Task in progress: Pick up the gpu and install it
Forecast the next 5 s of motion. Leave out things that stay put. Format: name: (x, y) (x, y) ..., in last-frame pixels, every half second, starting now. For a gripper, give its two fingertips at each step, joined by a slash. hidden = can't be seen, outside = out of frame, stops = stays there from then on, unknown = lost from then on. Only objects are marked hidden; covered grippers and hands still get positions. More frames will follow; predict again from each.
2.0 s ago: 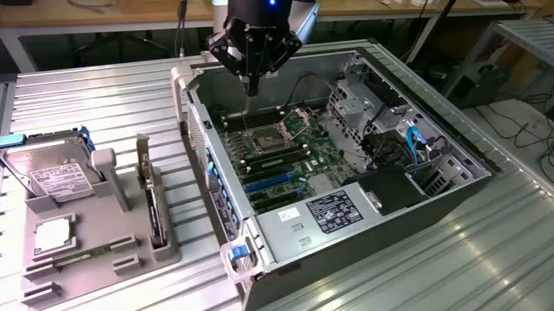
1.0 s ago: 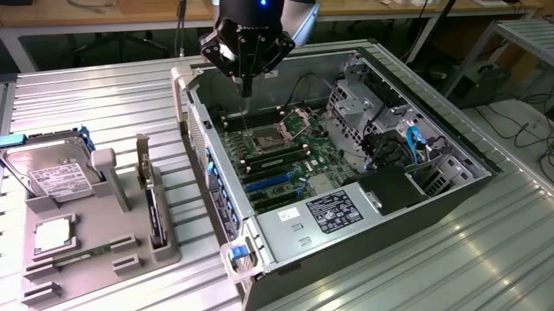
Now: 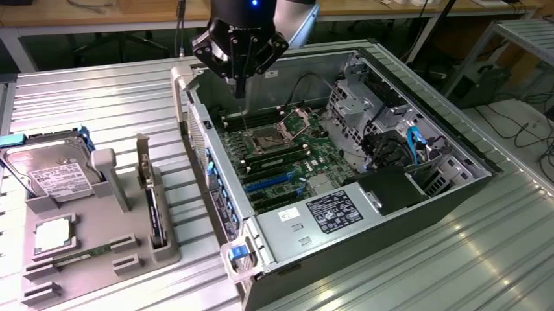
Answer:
gripper: (239, 95)/(238, 95) (235, 96)/(235, 96) (233, 96)/(233, 96) (230, 97)/(230, 97) (227, 97)/(227, 97) (224, 98)/(224, 98) (222, 98)/(221, 98) (219, 99)/(219, 99) (217, 99)/(217, 99) (214, 100)/(214, 100) (211, 100)/(211, 100)

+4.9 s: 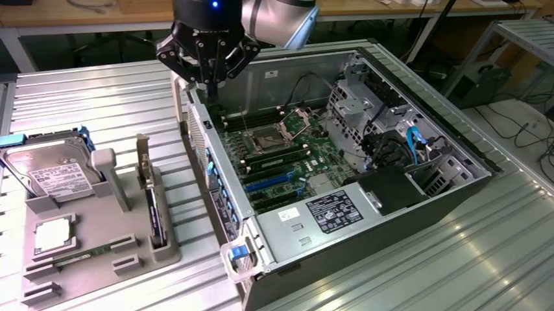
gripper: (212, 100)/(211, 100) (209, 101)/(209, 101) (206, 101)/(206, 101) (204, 102)/(204, 102) (202, 102)/(202, 102) (200, 103)/(200, 103) (198, 103)/(197, 103) (194, 104)/(194, 104) (191, 104)/(191, 104) (188, 105)/(188, 105) (185, 106)/(184, 106)

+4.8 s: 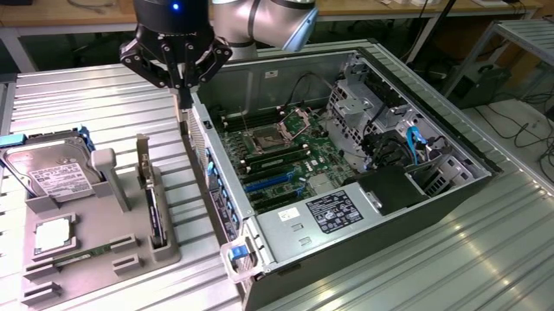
gripper: (186, 105)/(185, 105) (183, 106)/(183, 106) (180, 106)/(180, 106) (176, 107)/(176, 107) (169, 109)/(168, 109) (142, 115)/(142, 115) (138, 116)/(138, 116) (134, 117)/(134, 117) (130, 119)/(130, 119) (127, 120)/(126, 120) (125, 121)/(124, 121)

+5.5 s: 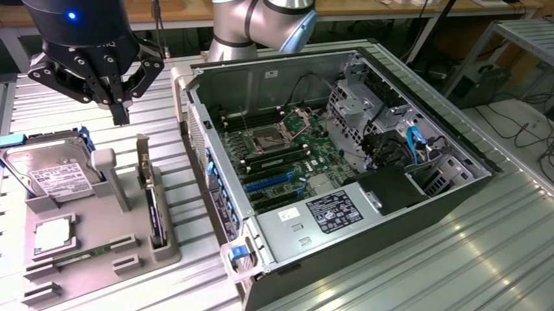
gripper: (123, 121)/(123, 121) (123, 121)/(123, 121) (123, 121)/(123, 121) (133, 120)/(113, 122) (142, 117)/(102, 122) (147, 115)/(95, 122) (148, 116)/(96, 124) (149, 120)/(97, 128) (149, 122)/(98, 129) (150, 124)/(99, 131) (150, 126)/(100, 134)

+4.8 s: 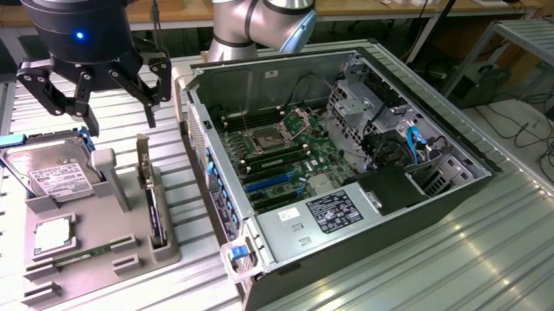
gripper: (150, 125)/(100, 133) (150, 127)/(101, 135) (151, 130)/(102, 138) (152, 135)/(104, 143) (153, 139)/(105, 147) (154, 143)/(107, 151) (154, 146)/(108, 154) (155, 150)/(109, 158) (156, 156)/(110, 165) (157, 165)/(112, 175) (157, 167)/(111, 176)

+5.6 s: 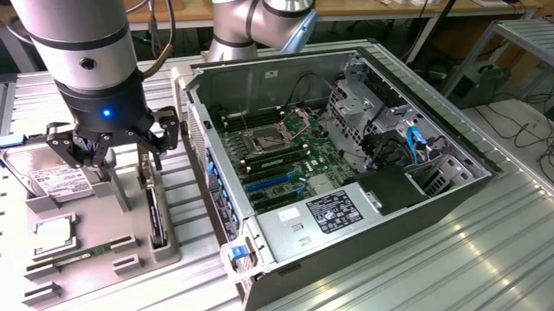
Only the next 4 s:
gripper: (157, 167)/(112, 177) (158, 172)/(113, 182) (159, 178)/(115, 188) (161, 184)/(116, 195) (163, 187)/(120, 198) (165, 190)/(123, 201) (166, 194)/(125, 204) (167, 197)/(126, 207) (169, 200)/(129, 211)

